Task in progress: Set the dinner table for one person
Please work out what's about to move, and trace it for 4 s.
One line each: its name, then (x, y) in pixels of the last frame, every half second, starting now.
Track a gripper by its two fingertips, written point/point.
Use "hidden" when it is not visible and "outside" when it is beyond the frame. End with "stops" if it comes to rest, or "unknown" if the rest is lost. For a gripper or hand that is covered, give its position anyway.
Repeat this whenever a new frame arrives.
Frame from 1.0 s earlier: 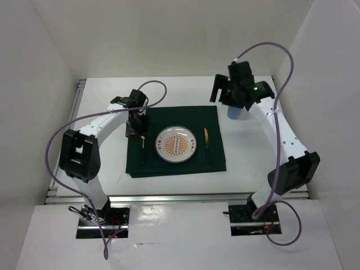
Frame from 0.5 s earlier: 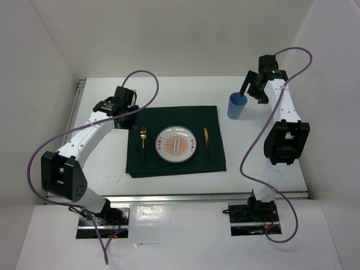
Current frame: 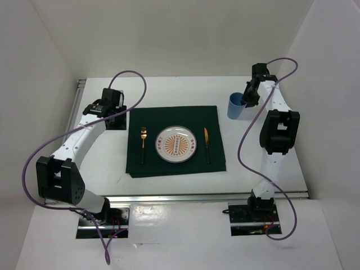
blue plastic cup: (236, 106) (230, 98) (201, 107) (201, 114) stops
robot's left gripper: (111, 128)/(123, 128) (109, 127)/(121, 127) (110, 127)/(121, 127) (109, 128)/(121, 128) (109, 128)/(121, 128) (109, 129)/(121, 129) (108, 128)/(120, 128) (102, 133)/(116, 134) (101, 134)/(116, 134)
robot's right gripper: (243, 105)/(245, 107) (236, 98)/(237, 98) (209, 106)/(210, 106) (209, 113)/(209, 113) (207, 112)/(208, 112) (198, 110)/(215, 110) (220, 84)/(239, 88) (234, 144)/(253, 152) (237, 148)/(254, 156)

